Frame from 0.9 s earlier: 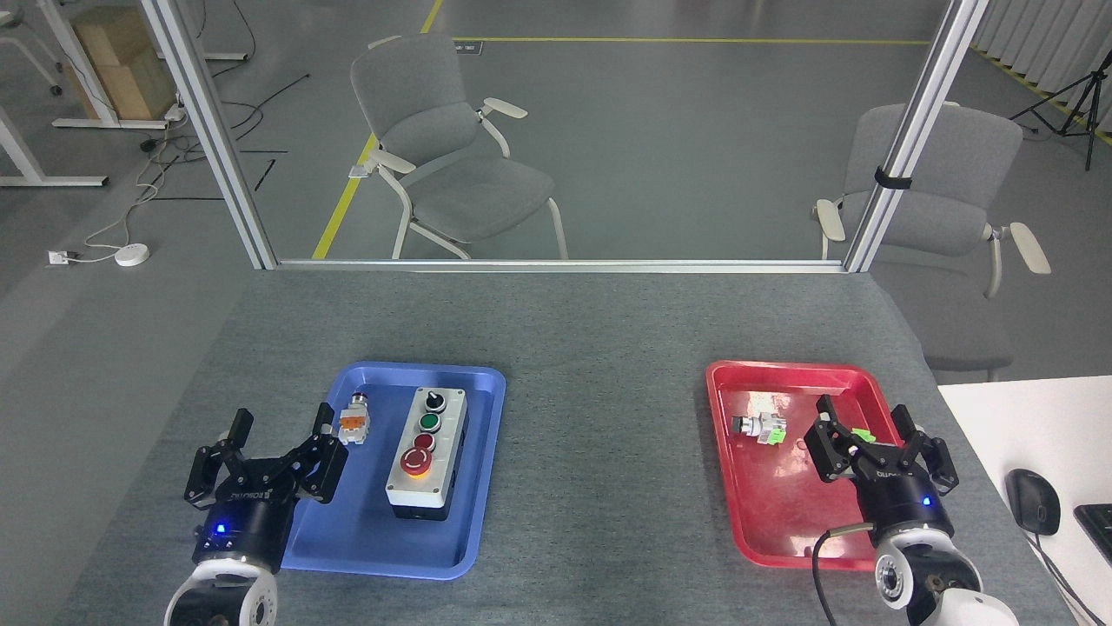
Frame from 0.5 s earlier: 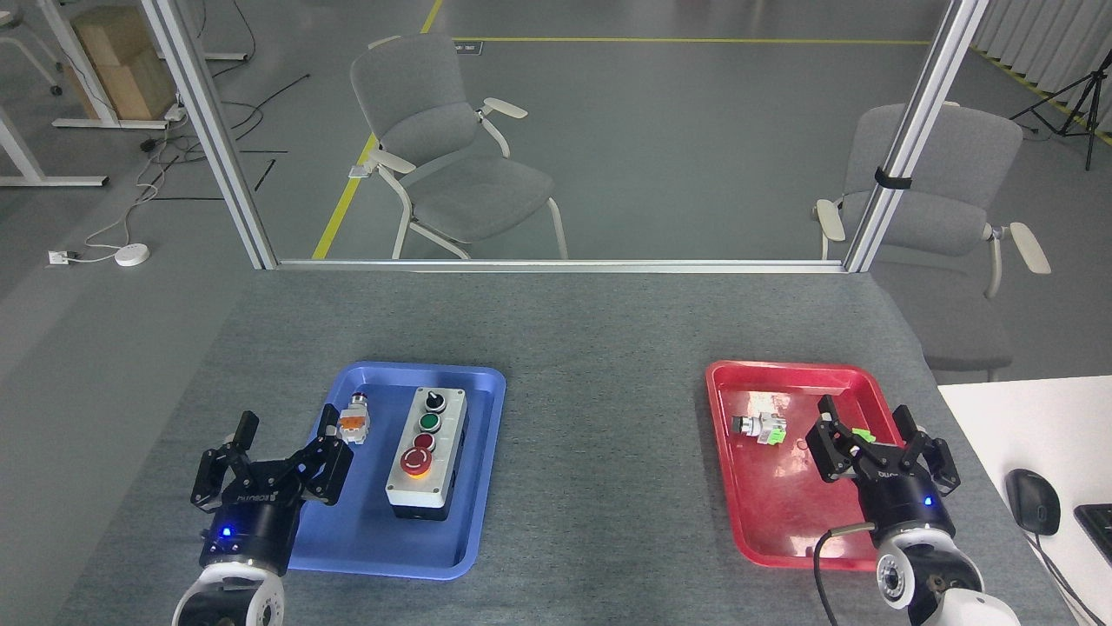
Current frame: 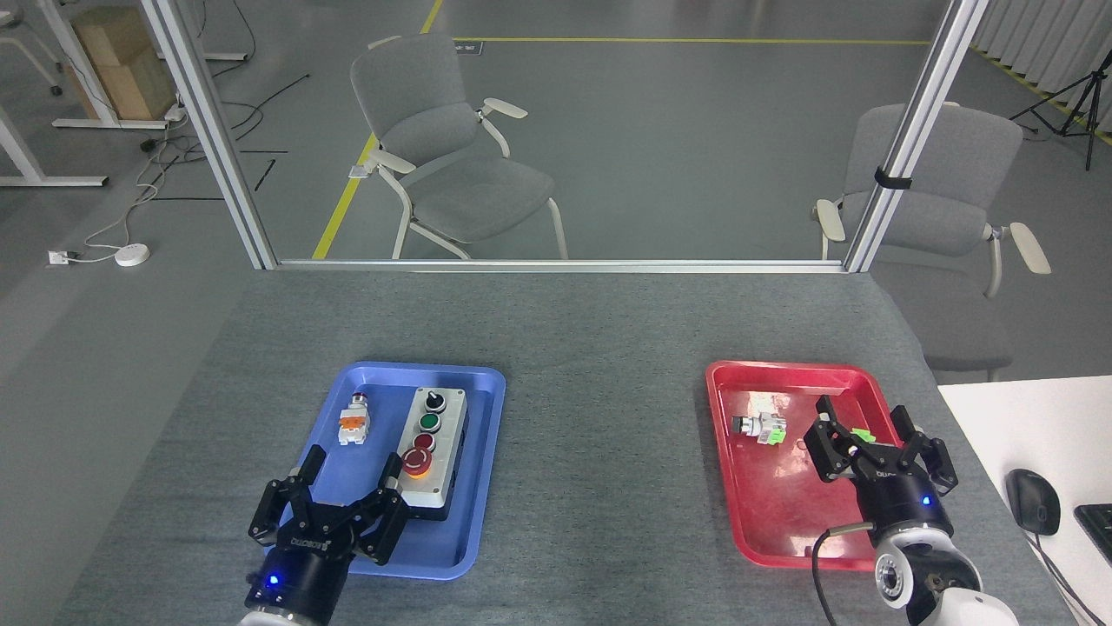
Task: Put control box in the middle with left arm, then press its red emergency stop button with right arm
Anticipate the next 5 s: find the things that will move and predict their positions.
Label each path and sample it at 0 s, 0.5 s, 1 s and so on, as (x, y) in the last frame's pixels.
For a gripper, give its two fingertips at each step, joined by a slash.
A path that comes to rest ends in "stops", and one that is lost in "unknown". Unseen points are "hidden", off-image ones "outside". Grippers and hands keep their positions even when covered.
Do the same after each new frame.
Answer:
grey control box with buttons: (426, 450) (426, 450) (426, 450) (426, 450) (430, 441) (441, 412) (500, 380) (576, 438) (605, 466) (601, 473) (599, 476)
robot's left gripper: (321, 448)/(390, 454) (385, 508)/(452, 516) (372, 495)/(438, 497) (383, 478)/(447, 478) (404, 457)/(446, 458) (431, 419)/(431, 419) (509, 403)/(509, 403) (598, 462)/(598, 462) (574, 473)/(616, 491) (558, 470)/(619, 492) (430, 481)/(494, 504)
robot's right gripper: (892, 408)/(824, 400) (889, 408)/(821, 400) (890, 408)/(821, 400) (889, 408)/(821, 401) (891, 409)/(823, 401) (893, 413)/(825, 404) (894, 413)/(826, 405) (893, 414)/(825, 405) (896, 415)/(829, 405) (891, 412)/(865, 406) (842, 361)/(842, 361)

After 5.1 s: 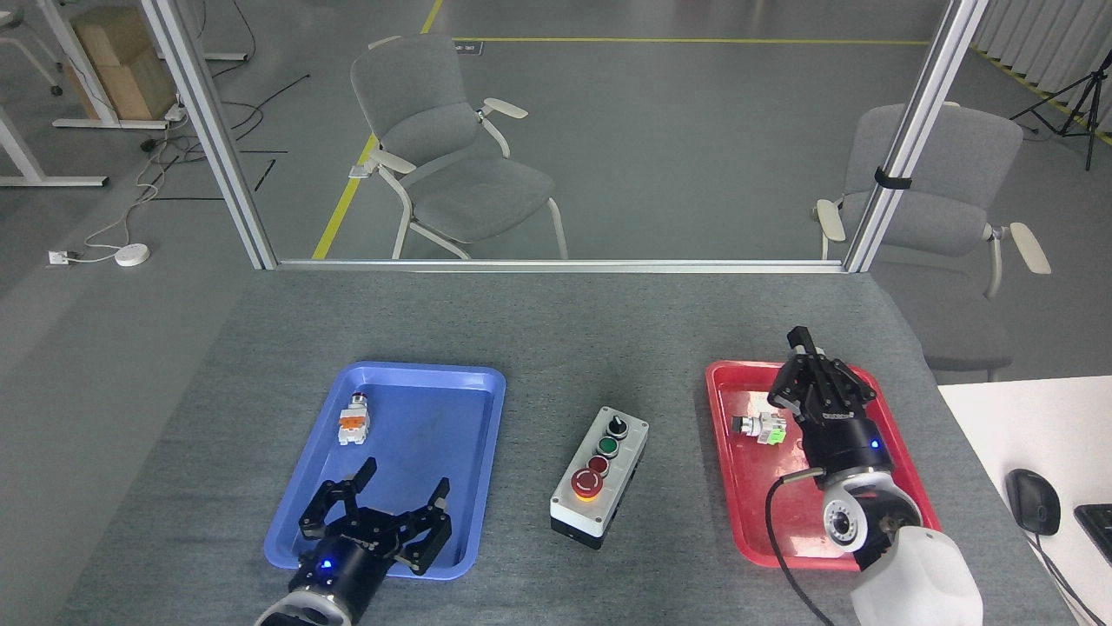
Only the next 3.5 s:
robot's left gripper: (371, 462)/(438, 478) (264, 394)/(332, 388) (269, 384)/(336, 375) (284, 385)/(350, 379) (301, 411)/(366, 409) (329, 447)/(391, 447) stops
robot's right gripper: (788, 332)/(788, 332) (609, 381)/(609, 381) (581, 424)/(581, 424) (571, 459)/(571, 459) (666, 356)/(613, 358) (816, 348)/(763, 335) (860, 424)/(803, 404) (868, 420)/(816, 402)

